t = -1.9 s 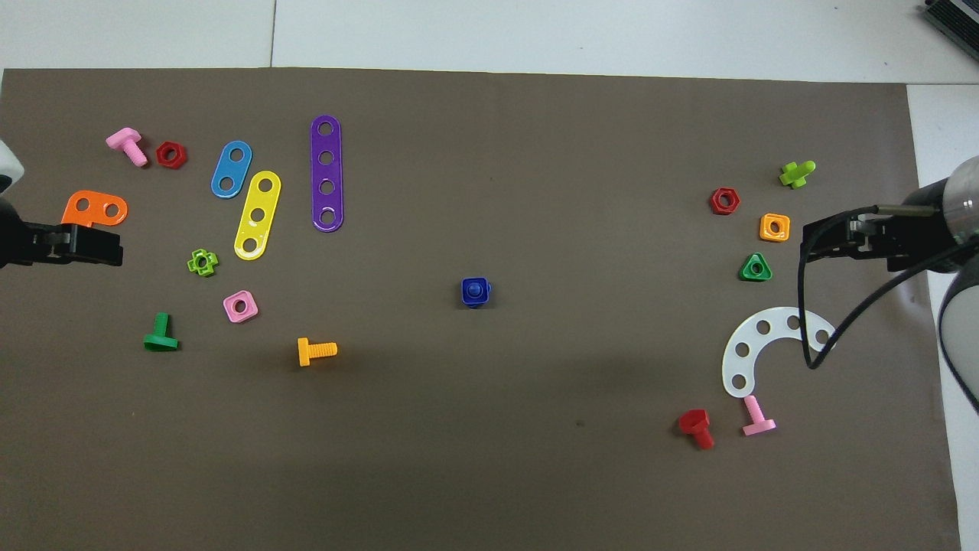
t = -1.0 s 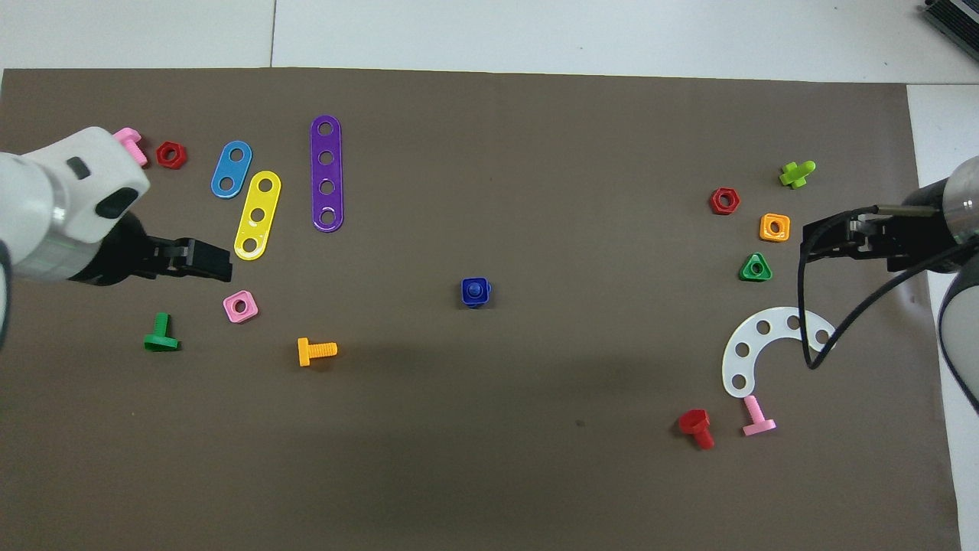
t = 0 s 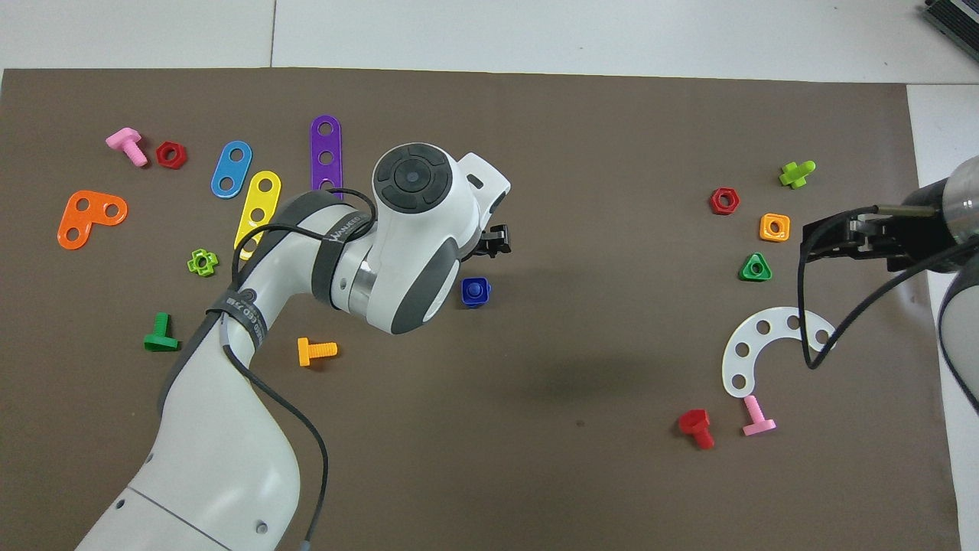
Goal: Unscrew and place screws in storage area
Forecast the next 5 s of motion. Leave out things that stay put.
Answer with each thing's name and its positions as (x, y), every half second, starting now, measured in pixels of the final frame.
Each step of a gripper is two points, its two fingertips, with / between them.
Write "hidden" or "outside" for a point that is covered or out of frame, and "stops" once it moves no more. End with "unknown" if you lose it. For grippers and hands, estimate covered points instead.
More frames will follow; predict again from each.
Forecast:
blue square nut: (476, 289) (476, 289) hidden hidden (453, 266) (400, 250) (328, 261) (297, 276) stops
robot's left gripper: (490, 245)/(438, 250) (497, 274)/(447, 274) (498, 284)/(452, 282) (488, 286)/(458, 284) (472, 272)/(445, 273) (407, 239)/(378, 244) (323, 261)/(297, 261) (303, 272)/(276, 269) (282, 267)/(227, 264) (157, 298)/(86, 300) (89, 283)/(5, 286)
robot's right gripper: (891, 260)/(809, 251) (891, 260)/(809, 251) (891, 260)/(809, 251) (891, 260)/(809, 251) (891, 260)/(809, 251) (891, 260)/(809, 251) (891, 260)/(810, 251) (873, 249)/(794, 243) (726, 238)/(656, 230) (594, 248)/(535, 237) (526, 265)/(473, 256)

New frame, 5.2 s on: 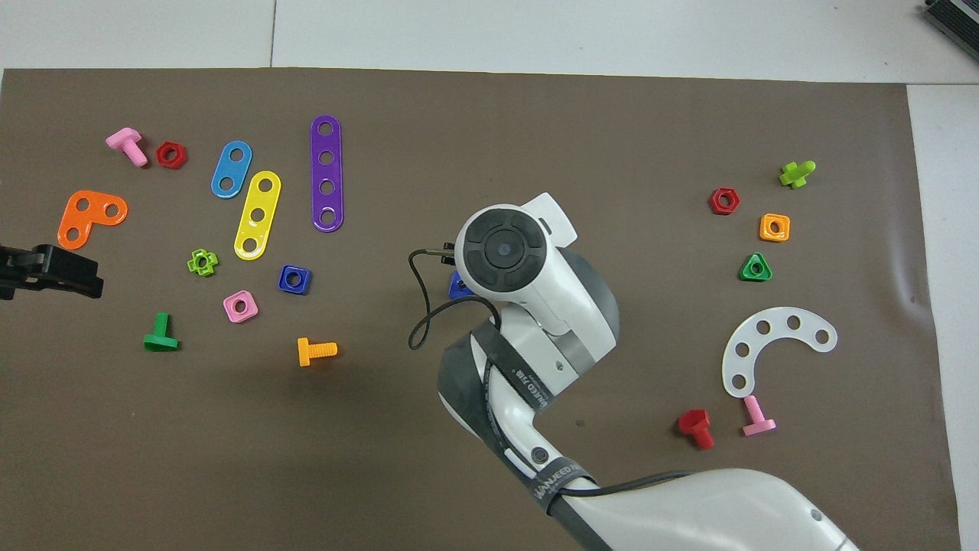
blue triangle-head screw: (462, 285) hidden hidden hidden hidden (604, 237) (685, 244) (710, 252) (701, 255) stops
robot's left gripper: (80, 264)/outside (6, 268)/outside (23, 257)/outside (41, 250)/outside (60, 244)/outside (95, 233)/(6, 230) (90, 238)/(2, 237) (80, 239)/outside (81, 246)/outside (81, 246)/outside (67, 229)/outside
robot's right gripper: (508, 267)/(460, 260) (485, 268)/(444, 263) (484, 273)/(446, 268) (483, 277)/(452, 273) (483, 264)/(472, 263) (636, 223)/(624, 220) (703, 236)/(692, 234) (725, 243)/(714, 241) (715, 245)/(701, 243) (754, 223)/(705, 217) (839, 244)/(767, 230)

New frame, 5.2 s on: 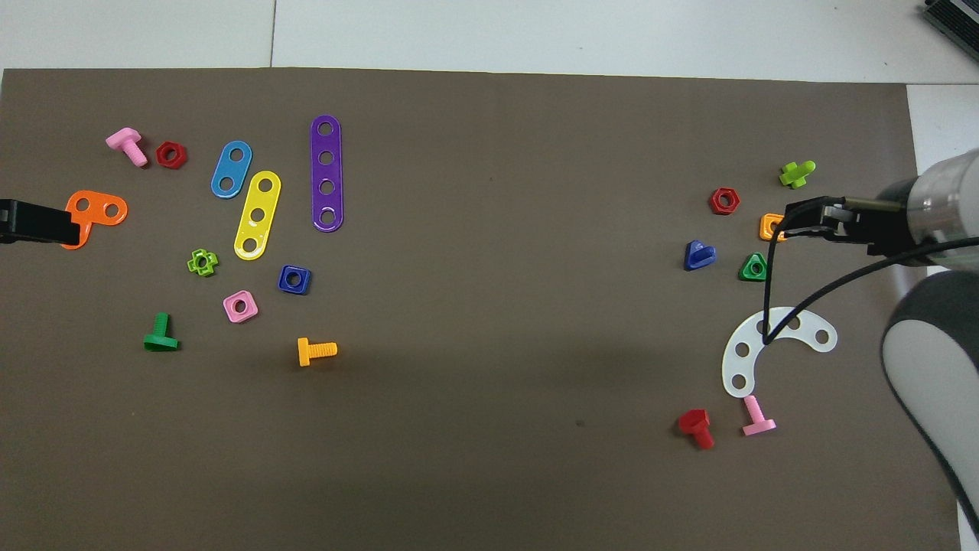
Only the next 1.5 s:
robot's right gripper: (877, 243)/(798, 227) (919, 238)/(834, 225) (908, 240)/(823, 229) (898, 243)/(814, 232)

